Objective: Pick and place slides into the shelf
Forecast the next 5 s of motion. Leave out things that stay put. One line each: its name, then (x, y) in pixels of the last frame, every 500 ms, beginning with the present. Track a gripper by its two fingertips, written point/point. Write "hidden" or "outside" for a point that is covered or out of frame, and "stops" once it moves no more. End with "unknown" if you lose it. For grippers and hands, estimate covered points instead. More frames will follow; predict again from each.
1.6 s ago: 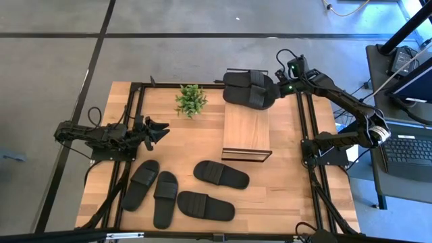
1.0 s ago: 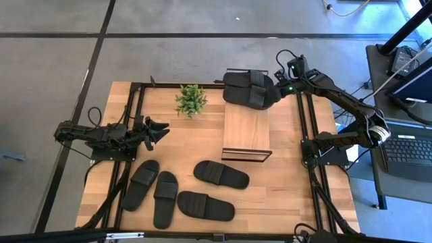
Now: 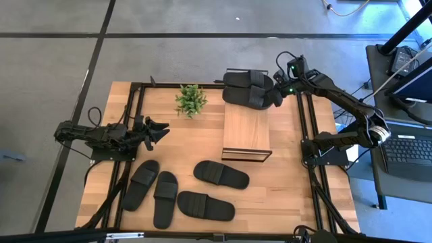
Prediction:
robot's right gripper: (261, 97)/(264, 94) (263, 99)/(265, 95) (262, 100)/(264, 96) (267, 95)/(269, 89) (266, 98)/(268, 92) (263, 97)/(265, 91) (262, 95)/(264, 89) (264, 93)/(267, 87) (264, 89)/(266, 83) (264, 97)/(265, 91) (264, 121)/(263, 114)

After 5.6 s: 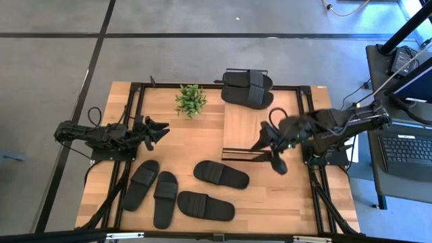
robot's left gripper: (169, 124)/(170, 129) (169, 126)/(169, 131) (175, 126)/(174, 135) (176, 162)/(178, 171) (147, 191)/(153, 198) (142, 183)/(145, 192) (141, 186)/(145, 194) (139, 176)/(143, 184) (139, 177)/(144, 184) (146, 177)/(147, 178) (147, 176)/(147, 177)
robot's right gripper: (251, 161)/(250, 153) (256, 191)/(255, 184) (261, 201)/(260, 195) (262, 201)/(260, 194) (262, 202)/(260, 194) (260, 198)/(257, 190) stops

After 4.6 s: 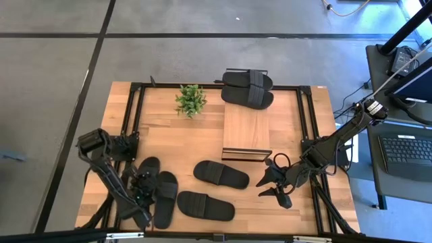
black slide sandal: (142, 184) (145, 187) (149, 191) (176, 177) (198, 145) (216, 124) (232, 119) (248, 113) stops
robot's left gripper: (147, 177)/(147, 177) (146, 176)/(146, 176) (149, 183)/(149, 183) (174, 175)/(174, 175) (198, 133)/(198, 133) (222, 100)/(222, 100) (244, 100)/(244, 100) (254, 107)/(254, 107) (252, 105)/(252, 105) (250, 107)/(249, 107) (251, 108)/(251, 109)
robot's right gripper: (259, 195)/(257, 187) (259, 195)/(257, 187) (261, 196)/(258, 188) (268, 192)/(265, 185) (274, 183)/(271, 178) (277, 176)/(273, 172) (274, 172)/(271, 167) (272, 169)/(270, 165) stops

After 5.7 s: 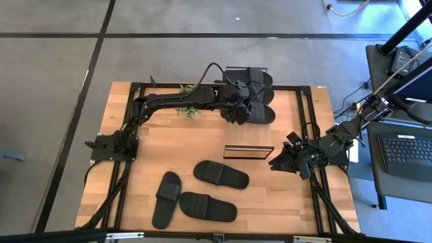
robot's left gripper: (253, 106)/(253, 106) (251, 108)/(251, 108) (252, 109)/(252, 109) (253, 108)/(251, 109) (254, 105)/(249, 110) (251, 97)/(247, 104) (218, 98)/(218, 107) (220, 105)/(220, 113) (224, 103)/(224, 112) stops

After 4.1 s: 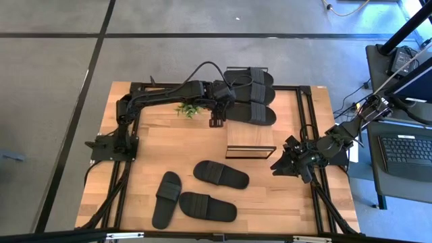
robot's left gripper: (223, 103)/(223, 112) (221, 102)/(221, 110) (222, 102)/(222, 110) (207, 106)/(208, 115) (204, 142)/(204, 152) (187, 188)/(187, 198) (172, 200)/(173, 209) (171, 194)/(172, 203) (168, 185)/(169, 193) (172, 184)/(174, 192) (176, 184)/(176, 185)
robot's right gripper: (273, 174)/(271, 169) (273, 174)/(271, 169) (273, 174)/(271, 169) (275, 176)/(272, 171) (273, 174)/(270, 167) (266, 179)/(264, 172) (263, 182)/(261, 174) stops

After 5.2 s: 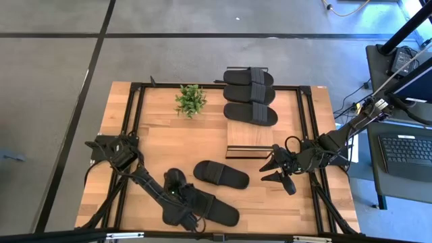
black slide sandal: (173, 196) (171, 197) (202, 153) (225, 127) (240, 130) (241, 133) (241, 134) stops
robot's left gripper: (176, 183)/(176, 183) (176, 181)/(176, 181) (212, 140)/(212, 140) (236, 122)/(236, 122) (250, 128)/(250, 128) (252, 130)/(252, 131) (252, 132)/(252, 133) (253, 132)/(252, 133) (253, 132)/(251, 133) (254, 129)/(249, 133) (256, 127)/(251, 132)
robot's right gripper: (261, 179)/(260, 172) (261, 179)/(260, 172) (268, 191)/(267, 185) (274, 198)/(273, 194) (272, 196)/(272, 192) stops

